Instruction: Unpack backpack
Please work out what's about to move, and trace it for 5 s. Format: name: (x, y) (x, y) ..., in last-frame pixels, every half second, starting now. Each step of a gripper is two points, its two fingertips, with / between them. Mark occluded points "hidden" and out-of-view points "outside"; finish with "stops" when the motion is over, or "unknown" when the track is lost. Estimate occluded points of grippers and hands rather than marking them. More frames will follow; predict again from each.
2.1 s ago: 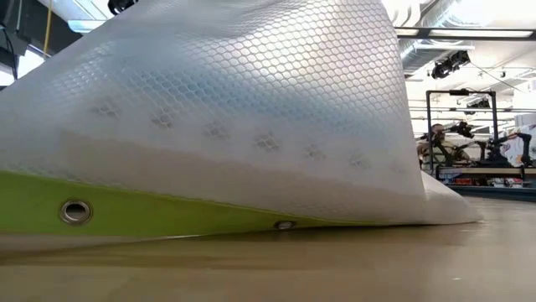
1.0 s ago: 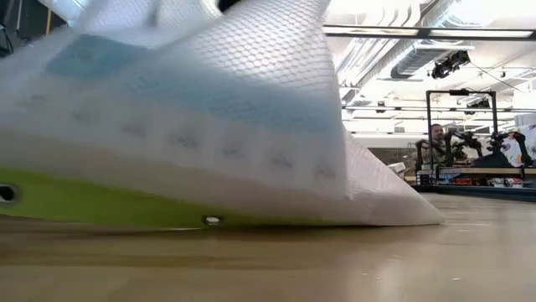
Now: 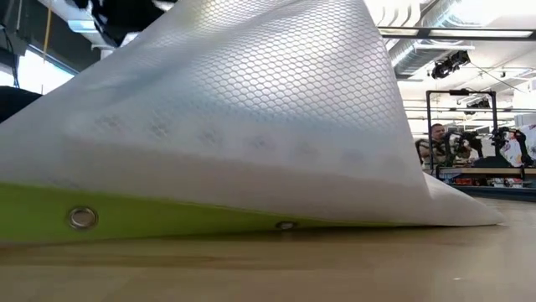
white mesh zipper pouch with green trim: (243, 130) (243, 130) (242, 138) (236, 148) (251, 158) (274, 167) (282, 168) (289, 167) (299, 165) (275, 164) (235, 165)
robot's left gripper: (184, 25)/(180, 3) (197, 39)/(198, 8) (192, 44)/(192, 19) (190, 46)/(190, 45) (173, 64)/(173, 64) (146, 91)/(143, 58) (134, 127)/(136, 79) (155, 121)/(158, 78) (164, 113)/(164, 90) (188, 68)/(188, 67) (135, 114)/(135, 114)
robot's right gripper: outside outside outside outside (247, 45)/(247, 45) (246, 77)/(246, 77) (244, 78)/(244, 78) (245, 78)/(245, 78) (245, 78)/(245, 78) (240, 94)/(241, 92) (197, 38)/(195, 35)

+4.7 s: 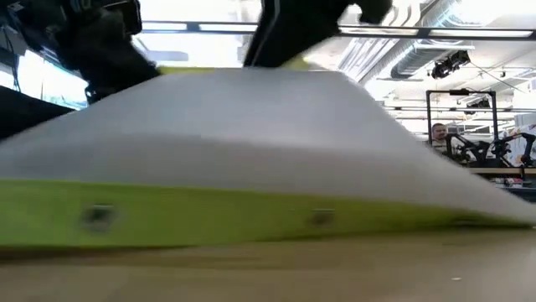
white mesh zipper pouch with green trim: (239, 164) (232, 165) (230, 166) (227, 160) (226, 159) (229, 161) (233, 167) (239, 166) (243, 164) (237, 156) (234, 150)
robot's left gripper: (164, 85)/(164, 85) (137, 128)/(137, 128) (142, 97)/(142, 97) (145, 69)/(145, 69) (150, 75)/(150, 75) (154, 84)/(154, 84) (154, 83)/(154, 84) (132, 69)/(122, 86) (141, 76)/(134, 89) (176, 86)/(172, 94) (182, 21)/(181, 22)
robot's right gripper: (254, 77)/(249, 69) (185, 73)/(187, 70) (191, 83)/(190, 82) outside (146, 47)/(149, 52) (171, 77)/(175, 81) (161, 120)/(167, 118) (191, 99)/(191, 99) (197, 77)/(197, 77) stops

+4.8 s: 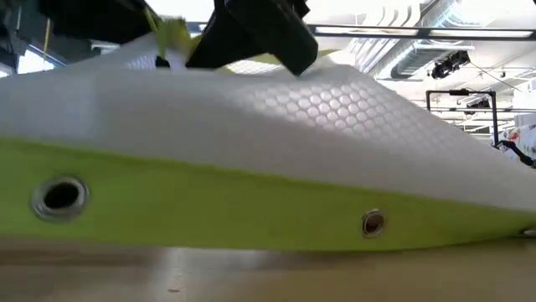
white mesh zipper pouch with green trim: (230, 147) (239, 153) (247, 159) (242, 158) (239, 156) (240, 156) (235, 151) (207, 130) (184, 130) (184, 139) (174, 126)
robot's left gripper: (179, 38)/(178, 38) outside (141, 19)/(140, 19) (176, 21)/(168, 20) (204, 55)/(198, 54) (210, 45)/(208, 44) (210, 44)/(210, 44) (193, 23)/(193, 23) (181, 11)/(181, 11) (183, 19)/(183, 19) (177, 11)/(177, 11)
robot's right gripper: (195, 75)/(195, 75) (210, 82)/(210, 82) (226, 81)/(226, 81) (219, 73)/(219, 73) (218, 74)/(218, 74) (218, 74)/(218, 74) (217, 73)/(217, 73) (234, 22)/(236, 3) outside (175, 3)/outside (193, 16)/(193, 16)

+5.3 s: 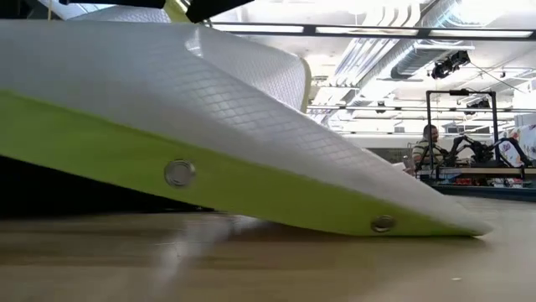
white mesh zipper pouch with green trim: (163, 113) (163, 113) (183, 112) (216, 110) (241, 105) (230, 84) (243, 92) (247, 119) (282, 102) (309, 128) (336, 171)
robot's left gripper: outside outside outside outside outside outside outside (195, 2)/(195, 2) outside outside (344, 54)/(342, 56)
robot's right gripper: (197, 21)/(197, 21) (247, 64)/(247, 64) (309, 60)/(309, 60) (383, 25)/(383, 25) outside outside outside (475, 49)/(475, 49) (416, 41)/(416, 41) (446, 51)/(446, 51) (499, 113)/(498, 112)

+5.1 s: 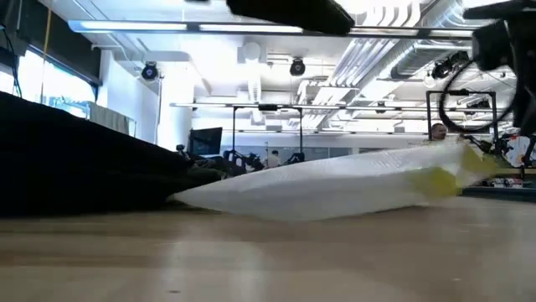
white mesh zipper pouch with green trim: (343, 182) (343, 182) (343, 182) (357, 183) (407, 186) (445, 190) (458, 190) (467, 191) (465, 191) stops
black backpack: (71, 164) (71, 164) (71, 164) (91, 158) (175, 129) (246, 116) (240, 107) (225, 112) (197, 127) (193, 128) (193, 128)
robot's left gripper: (351, 28)/(347, 30) (113, 95)/(68, 93) (21, 130)/outside (33, 138)/(30, 138) (222, 46)/(222, 46) outside outside outside outside (215, 2)/(215, 2) (215, 3)/(215, 3)
robot's right gripper: (522, 130)/(518, 124) (456, 120)/(456, 106) (438, 121)/(432, 109) (439, 122)/(432, 110) (419, 75)/(406, 69) (278, 62)/(280, 71) (341, 193)/(339, 189) (295, 105)/(289, 103) outside outside outside/(497, 161)

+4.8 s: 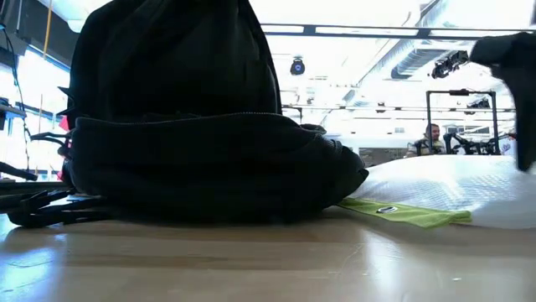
white mesh zipper pouch with green trim: (465, 191) (456, 191) (456, 186) (476, 181) (489, 180) (494, 183) (484, 188) (488, 184) (489, 184) (486, 180) (472, 157)
robot's right gripper: outside/(533, 171) outside/(457, 163) (467, 220)/(440, 198) outside outside outside (443, 208)/(425, 191) outside/(527, 138) (475, 206)/(466, 176) (497, 190)/(488, 164) (492, 155)/(492, 155)

